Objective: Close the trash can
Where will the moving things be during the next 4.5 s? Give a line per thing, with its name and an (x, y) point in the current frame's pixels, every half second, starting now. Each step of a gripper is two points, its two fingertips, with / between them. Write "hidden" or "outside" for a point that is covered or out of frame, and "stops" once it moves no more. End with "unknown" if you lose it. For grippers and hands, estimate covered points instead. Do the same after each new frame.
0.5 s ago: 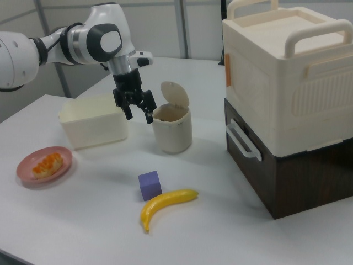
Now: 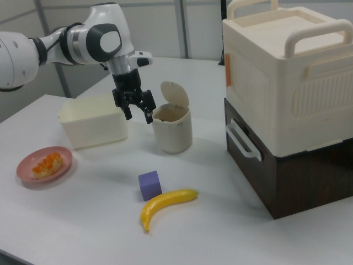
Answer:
cream trash can lid: (175, 94) (175, 94) (175, 94) (175, 94) (174, 95) (172, 99) (171, 103) (170, 107) (169, 111) (168, 113)
gripper: (151, 123)/(131, 119) (151, 122)/(131, 120) (150, 123)/(135, 121) (165, 91)/(165, 91) (175, 66)/(175, 66) (179, 82)/(179, 81) (172, 106)/(172, 106) (168, 115)/(168, 115) (160, 113)/(159, 113) (142, 110)/(124, 108)

